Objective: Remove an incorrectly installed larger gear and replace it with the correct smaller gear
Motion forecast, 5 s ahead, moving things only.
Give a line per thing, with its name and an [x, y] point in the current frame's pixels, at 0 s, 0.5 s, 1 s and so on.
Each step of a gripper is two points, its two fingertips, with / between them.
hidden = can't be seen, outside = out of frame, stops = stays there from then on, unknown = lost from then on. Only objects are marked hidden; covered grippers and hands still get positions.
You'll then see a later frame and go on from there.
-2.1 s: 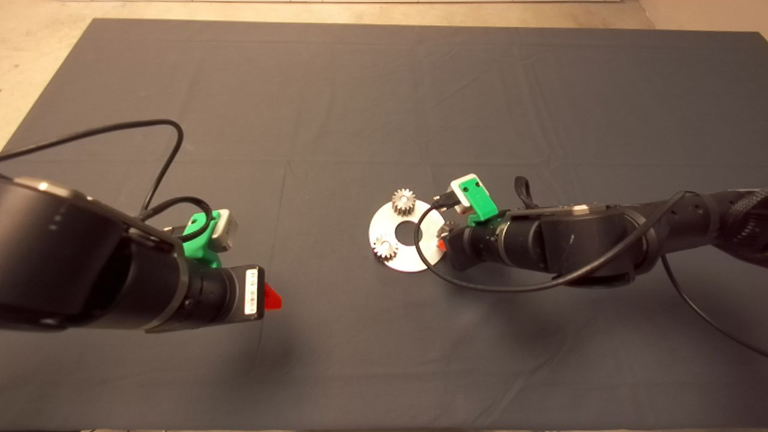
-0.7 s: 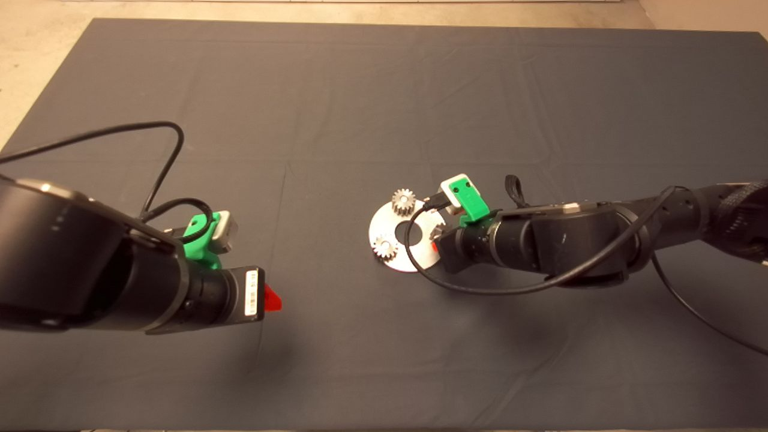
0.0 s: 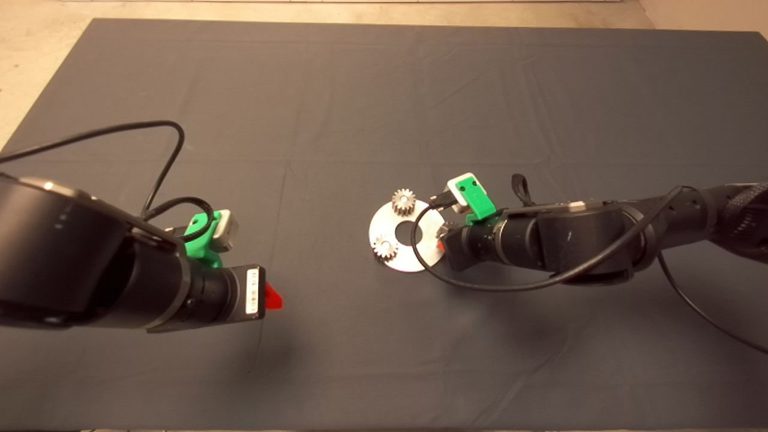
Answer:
small silver gear: [448, 235] [449, 235] [448, 233] [445, 233] [442, 233] [442, 235] [442, 238] [442, 241] [440, 244] [439, 246] [436, 249]
robot's right gripper: [445, 243]/[460, 236] [447, 241]/[462, 234] [446, 240]/[461, 234] [444, 240]/[458, 233] [440, 240]/[455, 234] [439, 242]/[454, 235] [439, 247]/[453, 240] [441, 251]/[456, 244] [441, 254]/[456, 247] [439, 255]/[454, 247] [433, 260]/[449, 252]

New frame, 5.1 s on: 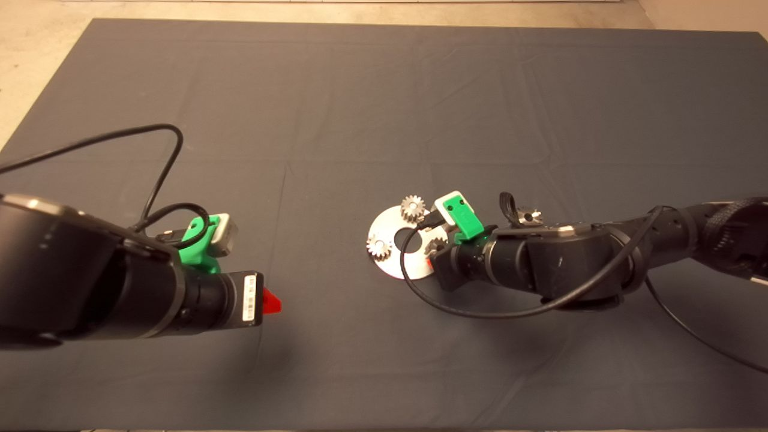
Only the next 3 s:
robot's left gripper: [226, 315]/[275, 307] [227, 315]/[275, 308] [228, 315]/[277, 308] [224, 312]/[272, 307] [215, 314]/[264, 314] [208, 336]/[258, 338] [204, 347]/[255, 351]
robot's right gripper: [433, 261]/[449, 252] [428, 262]/[447, 252] [427, 263]/[448, 252] [434, 259]/[464, 243] [451, 232]/[494, 215] [485, 263]/[534, 238] [528, 317]/[579, 287]

